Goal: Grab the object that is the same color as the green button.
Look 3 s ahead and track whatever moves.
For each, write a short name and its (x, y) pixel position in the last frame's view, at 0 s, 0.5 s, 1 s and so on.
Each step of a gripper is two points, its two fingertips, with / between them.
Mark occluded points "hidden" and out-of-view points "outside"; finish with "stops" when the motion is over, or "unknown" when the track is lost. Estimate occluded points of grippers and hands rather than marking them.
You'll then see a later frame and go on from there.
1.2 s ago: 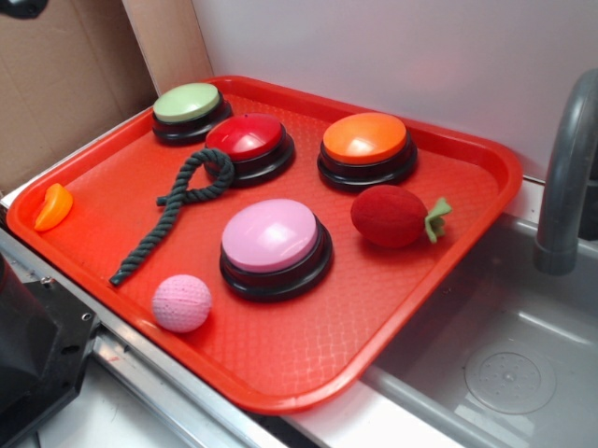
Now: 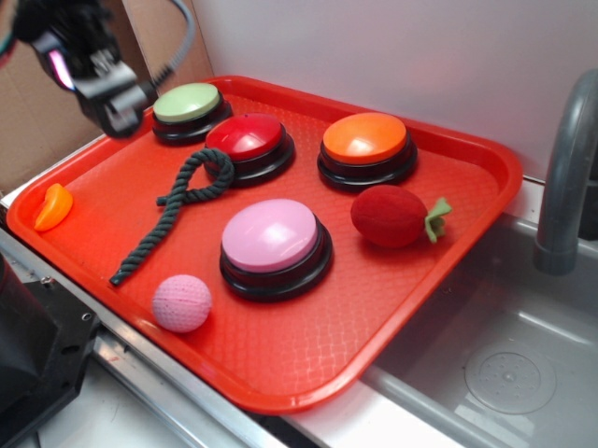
dark green rope: (178, 204) (178, 204) (178, 205) (178, 206) (178, 207) (185, 192) (192, 176)
robot's right gripper: (87, 94)/(128, 128) (121, 176)/(162, 210) (132, 226)/(175, 259) (139, 244)/(179, 274) (149, 251)/(175, 266) (155, 252)/(169, 260) (142, 198)/(155, 206)

